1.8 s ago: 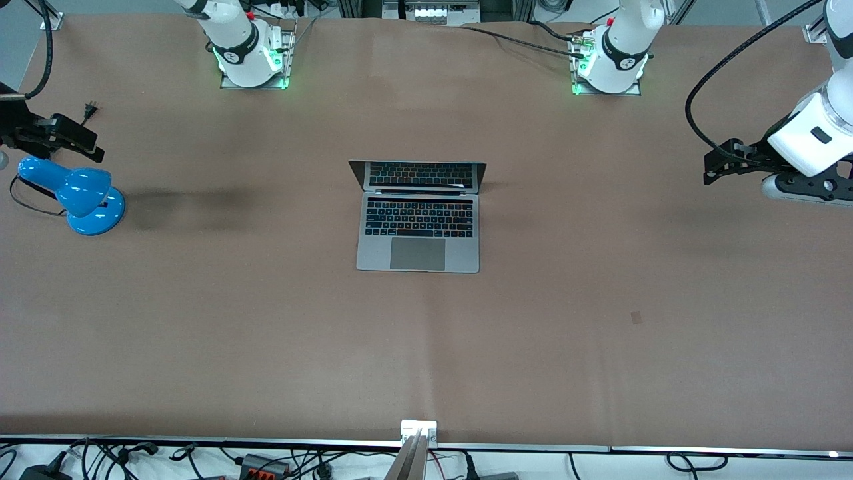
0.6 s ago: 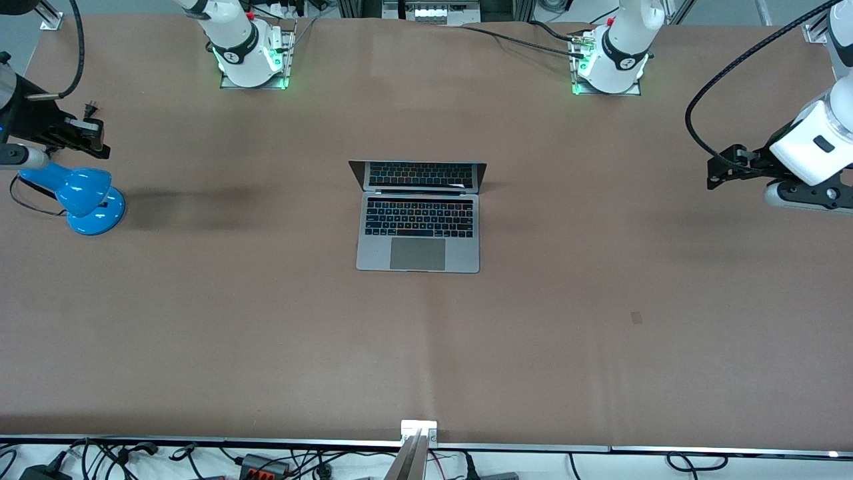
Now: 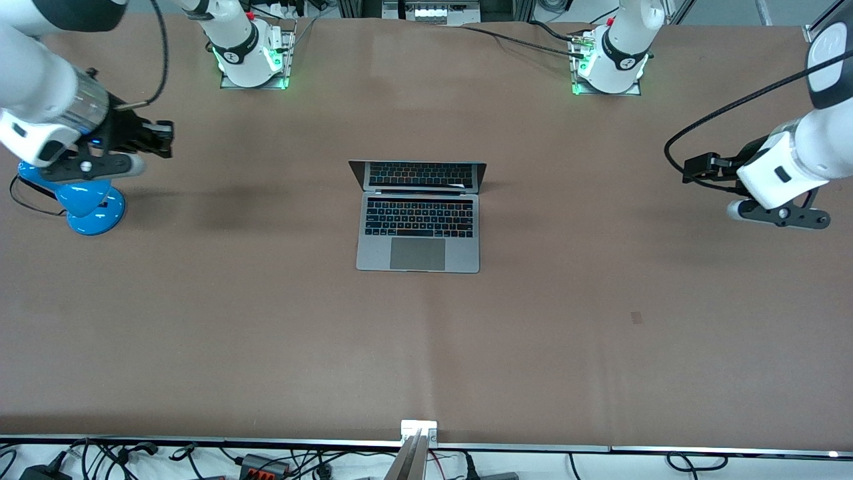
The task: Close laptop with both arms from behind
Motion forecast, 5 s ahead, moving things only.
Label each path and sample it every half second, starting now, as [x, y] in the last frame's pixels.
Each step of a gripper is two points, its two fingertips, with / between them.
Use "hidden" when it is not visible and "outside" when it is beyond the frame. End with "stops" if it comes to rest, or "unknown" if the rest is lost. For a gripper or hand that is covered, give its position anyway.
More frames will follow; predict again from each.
robot's left gripper: [685, 178]/[733, 186] [677, 173]/[699, 178] [618, 160]/[618, 160] [568, 119]/[568, 119] [507, 115]/[507, 116] [477, 128]/[477, 128] [467, 152]/[467, 153] [461, 171]/[461, 171] [460, 186]/[460, 186] [464, 209]/[464, 209] [469, 226]/[470, 226]
robot's right gripper: [171, 153]/[171, 153] [210, 148]/[210, 148] [237, 140]/[238, 140] [295, 123]/[295, 123] [355, 127]/[355, 127] [362, 137]/[362, 137] [365, 149]/[366, 149] [369, 165]/[370, 165] [371, 184]/[372, 184] [369, 201]/[370, 201] [371, 220]/[371, 220]

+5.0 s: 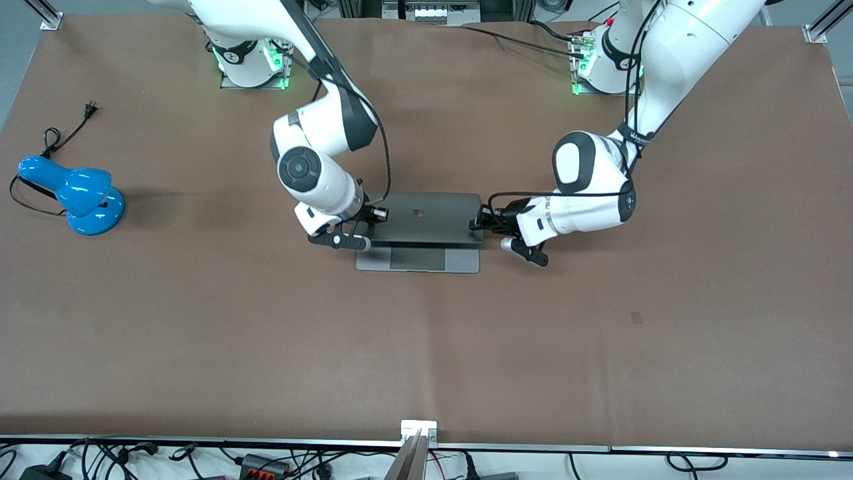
robot's left gripper: [469, 226]/[469, 226] [470, 241]/[470, 241] [465, 242]/[465, 243] [464, 247]/[465, 248] [465, 248]/[465, 249] [474, 239]/[474, 239] [507, 227]/[507, 227] [570, 220]/[572, 221] [602, 217]/[618, 221] [613, 202]/[655, 211] [617, 188]/[661, 193]
robot's right gripper: [371, 219]/[371, 219] [374, 238]/[375, 238] [370, 244]/[370, 244] [370, 247]/[371, 247] [372, 248]/[372, 248] [374, 251]/[374, 251] [342, 252]/[342, 252] [245, 247]/[261, 248] [165, 237]/[212, 243] [99, 230]/[151, 236] [85, 228]/[139, 235]

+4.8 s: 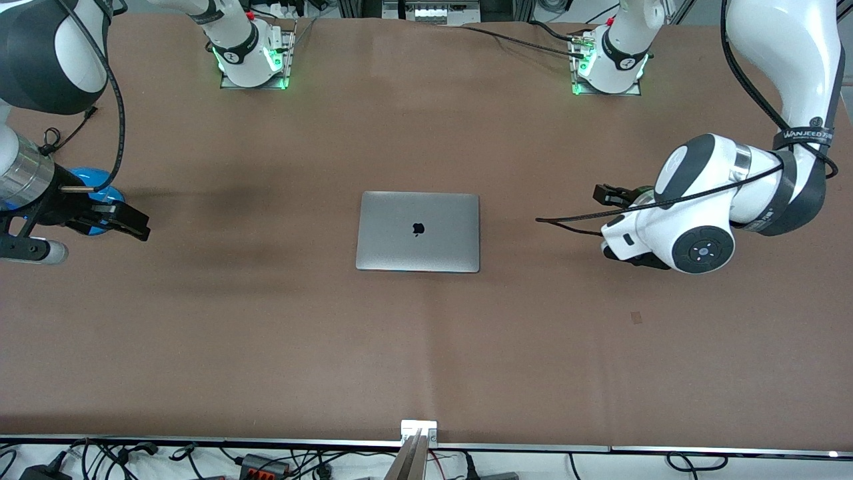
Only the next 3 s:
robot's left gripper: [605, 188]/[648, 196] [664, 185]/[713, 183] [686, 173]/[738, 169] [701, 156]/[755, 156] [702, 161]/[755, 161] [702, 162]/[754, 162] [708, 166]/[760, 165]
robot's right gripper: [92, 229]/[145, 235] [79, 229]/[131, 237] [34, 220]/[87, 225] [29, 209]/[84, 212] [49, 178]/[101, 180] [50, 163]/[102, 166] [48, 162]/[101, 165]

